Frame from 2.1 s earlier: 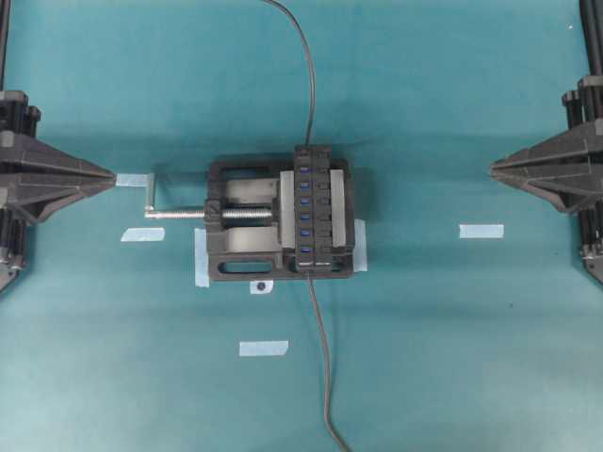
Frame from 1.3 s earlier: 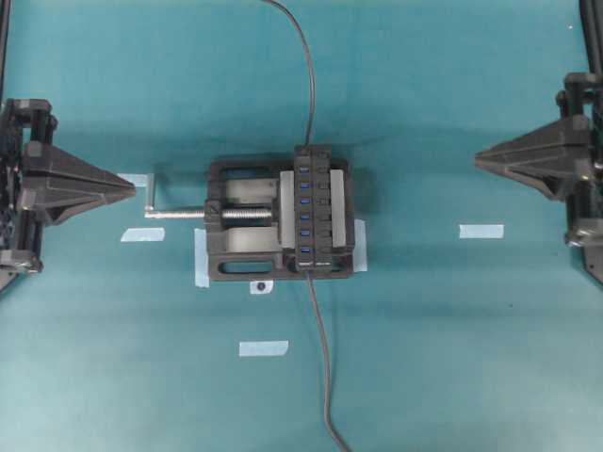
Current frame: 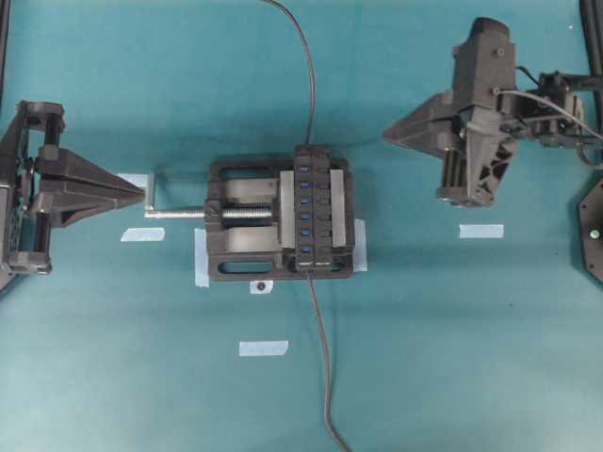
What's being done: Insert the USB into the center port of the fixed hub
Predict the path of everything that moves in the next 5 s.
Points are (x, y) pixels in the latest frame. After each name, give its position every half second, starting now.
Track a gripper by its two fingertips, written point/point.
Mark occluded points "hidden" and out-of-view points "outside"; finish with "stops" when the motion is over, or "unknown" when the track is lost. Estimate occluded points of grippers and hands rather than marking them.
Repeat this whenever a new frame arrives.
robot's left gripper: (124, 179)/(124, 181) (127, 180)/(127, 182) (127, 180)/(126, 182) (124, 182)/(124, 185) (124, 182)/(123, 184) (123, 181)/(123, 184) (119, 180)/(118, 182) (118, 181)/(118, 184) (118, 181)/(117, 184) (116, 180)/(116, 183) (111, 180)/(111, 182)
robot's right gripper: (387, 132)/(387, 132) (365, 131)/(365, 131) (341, 140)/(341, 140) (326, 144)/(326, 144) (323, 148)/(323, 148) (318, 150)/(318, 141) (308, 170)/(309, 121) (300, 169)/(301, 122) (297, 159)/(297, 131) (299, 158)/(300, 134) (301, 149)/(301, 143)

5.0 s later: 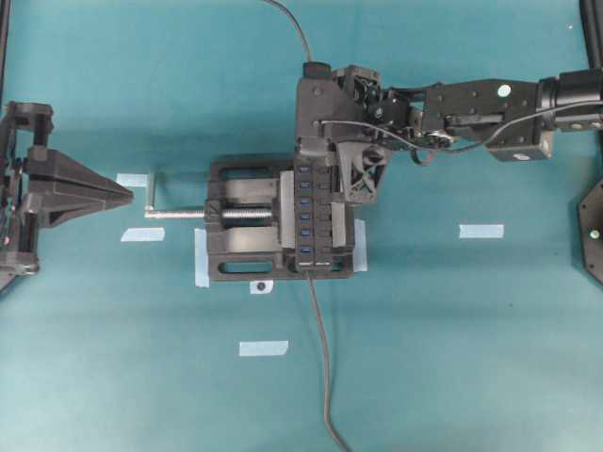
robot's right gripper: (301, 149)/(301, 143) (302, 147)/(302, 141) (301, 146)/(302, 140) (299, 159)/(300, 153) (301, 174)/(301, 168) (301, 184)/(301, 178) (301, 188)/(301, 182) (300, 190)/(300, 184) stops

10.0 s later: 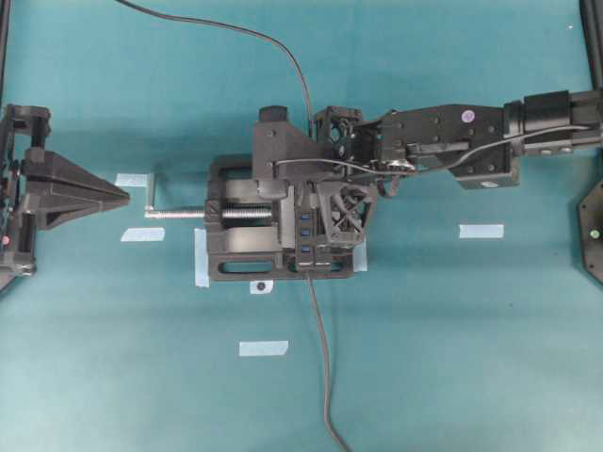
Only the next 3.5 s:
robot's right gripper: (307, 195)/(307, 189) (306, 196)/(306, 190) (305, 196)/(305, 190) (298, 198)/(298, 184) (293, 208)/(294, 155) (307, 210)/(308, 157) (316, 208)/(317, 153) (325, 208)/(327, 152)

